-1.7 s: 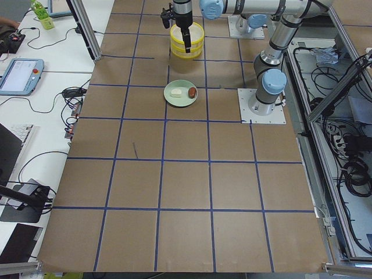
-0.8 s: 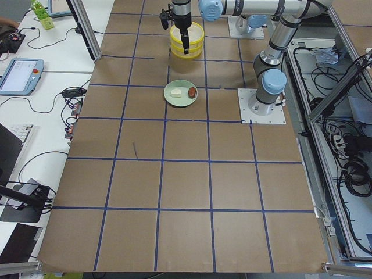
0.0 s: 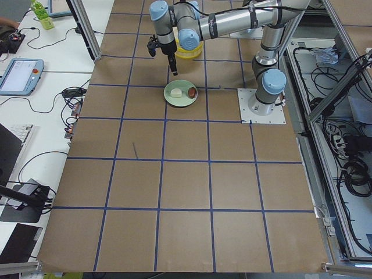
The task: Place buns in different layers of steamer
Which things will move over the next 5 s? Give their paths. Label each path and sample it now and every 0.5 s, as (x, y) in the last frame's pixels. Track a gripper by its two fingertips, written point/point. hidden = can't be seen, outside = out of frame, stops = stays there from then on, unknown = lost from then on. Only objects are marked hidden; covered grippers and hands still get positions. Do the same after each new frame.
white bun: (176, 92) (176, 92) (176, 92) (173, 87) (170, 80) (170, 69) (172, 55) (174, 49) (176, 47) (177, 45) hidden
yellow steamer layer: (187, 35) (187, 35) (187, 34) (187, 33) (186, 31) (184, 24) (179, 15) (178, 10) stops
right gripper (near arm): (176, 75)/(175, 71) (176, 85)/(176, 80) (177, 94)/(177, 89) (175, 90)/(174, 86) (171, 82)/(171, 78) (171, 71)/(171, 67) (173, 57)/(174, 53) (175, 50)/(177, 46) (176, 48)/(178, 45) (177, 46)/(180, 43) (174, 49)/(177, 46)

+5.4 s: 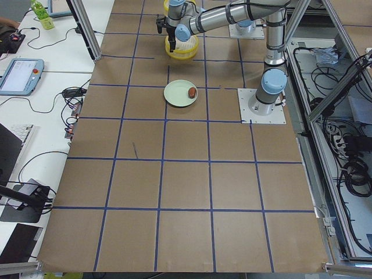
brown bun: (192, 92) (192, 92) (192, 92) (192, 92) (192, 92) (190, 89) (187, 84) (184, 71) (181, 54) (178, 36) (175, 32)
yellow steamer layer: (180, 9) (180, 19) (180, 28) (180, 33) stops
right gripper (near arm): (171, 52)/(174, 49) (180, 70)/(181, 66) (188, 88)/(189, 83) (192, 97)/(192, 91) (190, 97)/(192, 92) (188, 93)/(190, 88) (186, 87)/(188, 83) (183, 74)/(185, 70) (180, 57)/(183, 52) (178, 39)/(181, 35) (178, 34)/(181, 30)

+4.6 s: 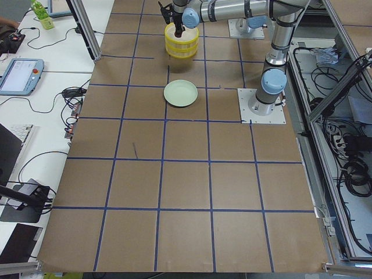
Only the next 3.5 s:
brown bun: (178, 33) (174, 32) (170, 31) stops
right gripper (near arm): (177, 36)/(180, 32) (178, 33)/(182, 30) (179, 31)/(183, 28) (178, 38)/(180, 35) (176, 44)/(177, 41) (178, 48)/(178, 44) (182, 49)/(183, 45) (187, 49)/(187, 46)

